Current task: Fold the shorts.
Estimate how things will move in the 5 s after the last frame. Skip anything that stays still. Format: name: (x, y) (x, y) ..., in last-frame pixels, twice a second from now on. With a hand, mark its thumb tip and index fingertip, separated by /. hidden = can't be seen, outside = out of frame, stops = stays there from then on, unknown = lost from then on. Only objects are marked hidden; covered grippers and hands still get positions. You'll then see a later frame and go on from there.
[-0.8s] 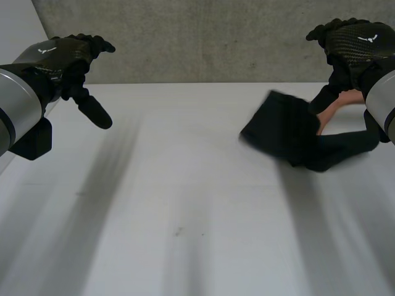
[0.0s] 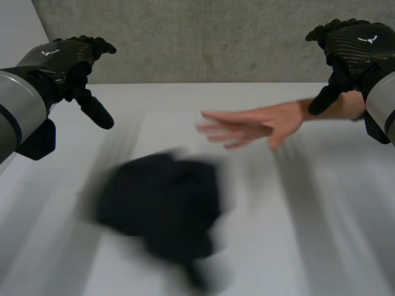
dark shorts: (164, 207) (24, 230) (8, 234) (9, 234) (11, 237) (110, 193) (187, 153) (183, 129) (179, 105) (179, 96) (193, 142)
left robot hand: (109, 126)/(115, 51) (109, 130)/(116, 59) outside outside outside outside (193, 150)/(219, 95) (141, 104)/(161, 62) (88, 58)/(102, 29) (53, 27)/(62, 8) (87, 53)/(94, 32)
right robot hand: (312, 112)/(307, 39) (307, 117)/(300, 45) (291, 134)/(277, 68) (274, 154)/(253, 92) (273, 157)/(251, 97) (297, 134)/(284, 71) (316, 111)/(309, 47) (313, 81)/(306, 34) (310, 51)/(302, 20) (307, 34)/(299, 15) (305, 65)/(298, 45)

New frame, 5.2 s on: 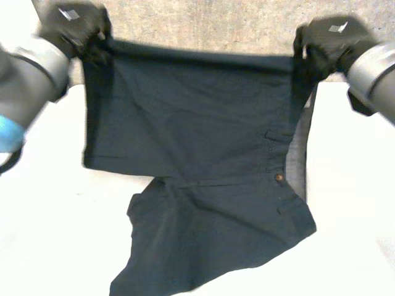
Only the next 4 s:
dark shorts: (199, 160) (216, 175) (216, 175) (216, 173) (218, 172) (223, 179) (225, 172) (228, 170) (256, 176)
left robot hand: (101, 63)/(107, 42) (160, 90)/(165, 35) (143, 257)/(156, 192) (145, 252)/(154, 227) (136, 230)/(150, 210) (151, 155)/(161, 142) (153, 143)/(162, 105) (149, 191)/(154, 137) (139, 195)/(147, 135)
right robot hand: (304, 77)/(298, 57) (287, 101)/(286, 48) (310, 216)/(281, 173) (305, 206)/(289, 182) (308, 202)/(293, 183) (304, 168)/(291, 154) (301, 147)/(291, 105) (299, 186)/(289, 159) (334, 182)/(323, 162)

